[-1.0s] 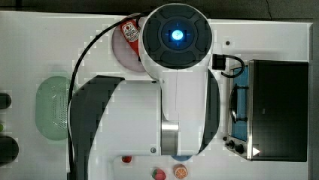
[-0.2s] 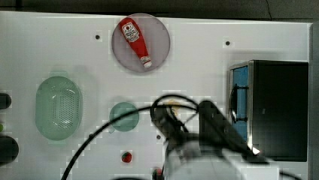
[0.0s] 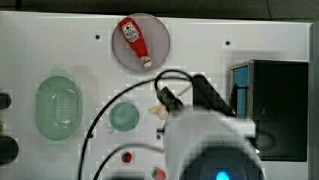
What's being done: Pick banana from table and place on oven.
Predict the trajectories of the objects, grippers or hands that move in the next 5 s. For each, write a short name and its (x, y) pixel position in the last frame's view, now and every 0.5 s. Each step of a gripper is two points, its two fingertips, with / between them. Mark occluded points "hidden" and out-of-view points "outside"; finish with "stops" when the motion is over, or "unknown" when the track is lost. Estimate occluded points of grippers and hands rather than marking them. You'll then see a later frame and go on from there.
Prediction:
peeled toy banana: (166, 110) (166, 110) (166, 110) (166, 110) (165, 109) (166, 108) (170, 107) (206, 104) (267, 109) hidden hidden
gripper: (192, 127)/(170, 99) (181, 117)/(166, 98) (177, 116)/(163, 99) (173, 118)/(161, 104) (169, 110)/(163, 103) (169, 108)/(164, 102) (177, 109)/(169, 100) (216, 109)/(207, 96) (280, 111)/(272, 100) (294, 131)/(282, 121) (306, 120)/(282, 103)

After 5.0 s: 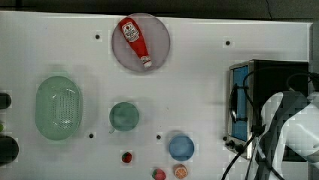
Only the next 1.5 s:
gripper: (305, 120)/(281, 103) (283, 122)/(258, 104) (217, 96)/(188, 68) (176, 111)/(150, 87)

